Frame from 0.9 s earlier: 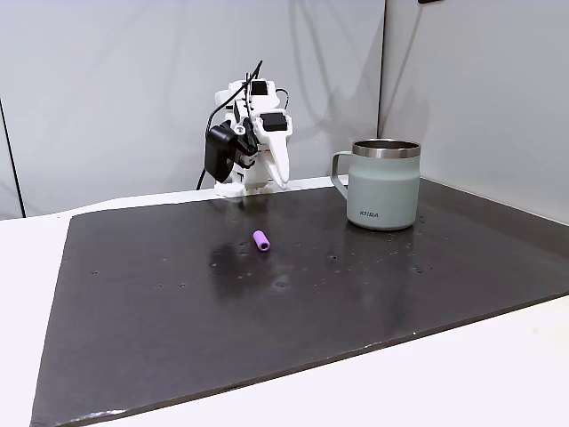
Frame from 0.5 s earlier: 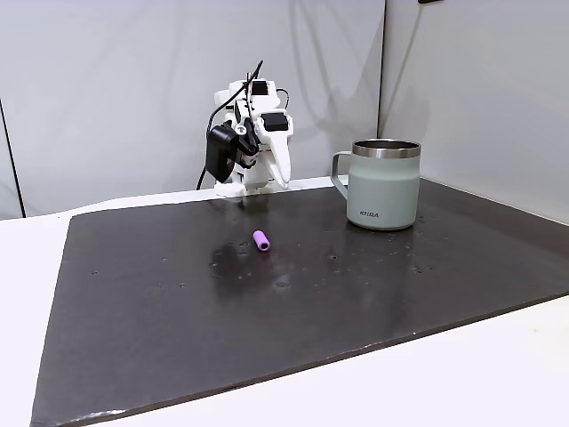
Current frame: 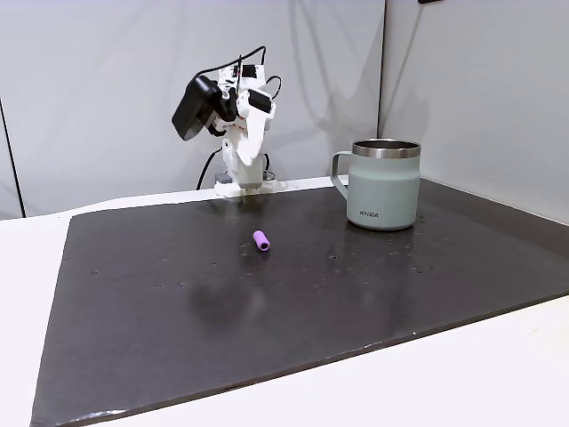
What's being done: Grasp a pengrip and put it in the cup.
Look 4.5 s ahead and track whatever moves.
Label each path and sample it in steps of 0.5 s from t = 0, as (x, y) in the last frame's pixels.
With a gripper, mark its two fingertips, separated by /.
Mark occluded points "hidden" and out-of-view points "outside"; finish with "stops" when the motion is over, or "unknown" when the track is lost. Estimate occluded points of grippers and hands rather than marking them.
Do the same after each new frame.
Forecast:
purple pen grip: (261, 241) (261, 241) (261, 241) (261, 241) (261, 241) (261, 241) (261, 239) (279, 205) (332, 138) (367, 105)
white robot gripper: (244, 165)/(248, 164) (219, 172)/(225, 169) (199, 195)/(207, 192) (214, 223)/(224, 222) (246, 229)/(272, 228) (248, 242)/(287, 241) (252, 244)/(274, 244) (272, 209)/(288, 208) (325, 141)/(341, 139) (360, 108)/(376, 106)

